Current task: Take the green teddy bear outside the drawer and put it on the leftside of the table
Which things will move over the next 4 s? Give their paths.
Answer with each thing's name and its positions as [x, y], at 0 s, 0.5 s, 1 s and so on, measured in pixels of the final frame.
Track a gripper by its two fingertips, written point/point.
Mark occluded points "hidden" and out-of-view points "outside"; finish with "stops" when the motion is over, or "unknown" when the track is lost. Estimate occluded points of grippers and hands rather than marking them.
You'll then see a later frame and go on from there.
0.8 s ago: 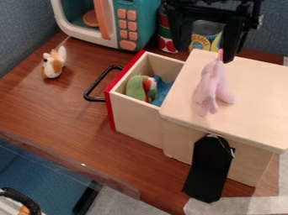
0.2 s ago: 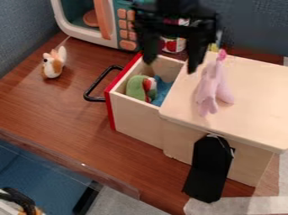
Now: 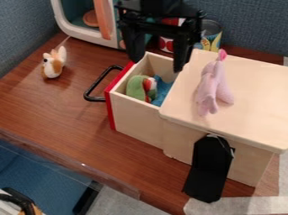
green plush toy: [141, 90] [141, 90] [141, 90] [141, 91] [142, 93] [129, 75] [86, 59] [49, 77] [35, 102]
black robot gripper: [136, 62]/[177, 72] [123, 73]/[160, 84] [116, 83]/[149, 93] [123, 86]/[148, 93] [132, 87]/[145, 90] [121, 66]/[130, 67] [76, 48]/[84, 49] [38, 67]/[46, 68] [25, 94]/[33, 94]

